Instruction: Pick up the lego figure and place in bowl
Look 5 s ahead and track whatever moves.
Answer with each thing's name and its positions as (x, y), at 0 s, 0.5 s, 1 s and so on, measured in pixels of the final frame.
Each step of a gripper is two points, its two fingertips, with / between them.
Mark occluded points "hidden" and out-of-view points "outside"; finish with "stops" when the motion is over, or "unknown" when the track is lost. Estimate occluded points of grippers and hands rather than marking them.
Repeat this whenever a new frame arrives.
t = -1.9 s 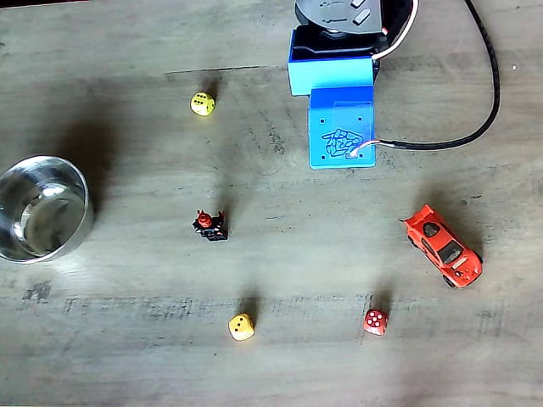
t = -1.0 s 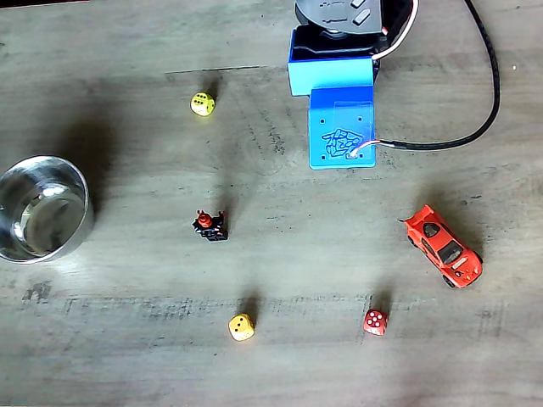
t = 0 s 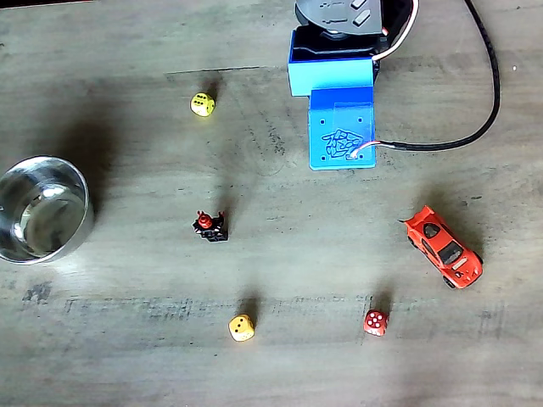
robot gripper: (342, 157)/(335, 157) (339, 161)/(333, 161) (320, 176)/(313, 176) (278, 190)/(271, 189) (228, 199)/(222, 197) (179, 208)/(172, 205) (164, 220)/(158, 217) (165, 220)/(158, 217) (177, 198)/(171, 194) (191, 179)/(185, 174) (188, 189)/(183, 174)

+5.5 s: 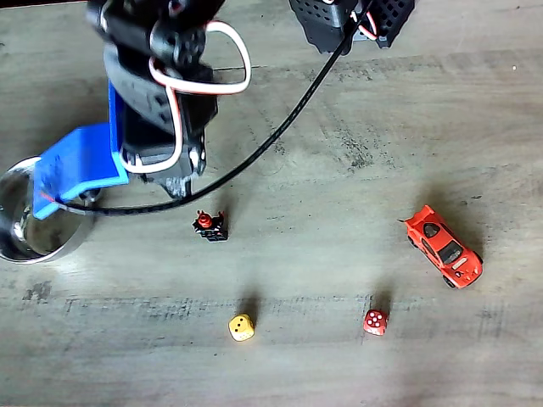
robot gripper: (184, 199)/(181, 174) (181, 228)/(178, 182) (177, 256)/(174, 191) (178, 265)/(176, 196) (187, 259)/(186, 197) (191, 258)/(189, 197) (198, 258)/(197, 199) (204, 260)/(203, 201) (209, 260)/(206, 202) (214, 262)/(210, 205) (216, 263)/(211, 205)

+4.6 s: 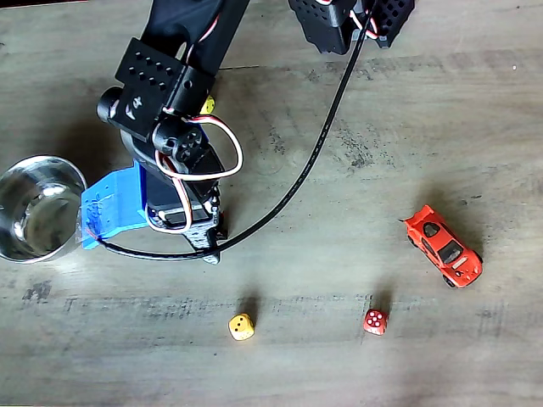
black and red lego figure: (210, 226) (210, 226) (210, 226) (210, 220) (210, 215) (202, 215) (162, 201) (108, 194) (54, 196) (13, 200) (24, 213)
robot gripper: (216, 263)/(211, 205) (216, 263)/(211, 205) (216, 259)/(211, 205) (215, 228)/(211, 205) (214, 222)/(211, 205) (206, 222)/(203, 207) (163, 208)/(163, 194) (108, 200)/(109, 186) (53, 202)/(56, 187) (11, 204)/(14, 188) (19, 211)/(22, 188)

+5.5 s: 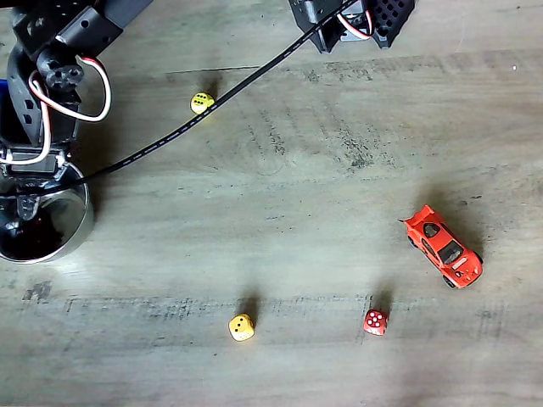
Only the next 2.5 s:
robot gripper: (26, 219)/(30, 188) (35, 218)/(37, 195) (65, 223)/(65, 208) (144, 212)/(141, 203) (239, 158)/(233, 154) (287, 124)/(280, 121)

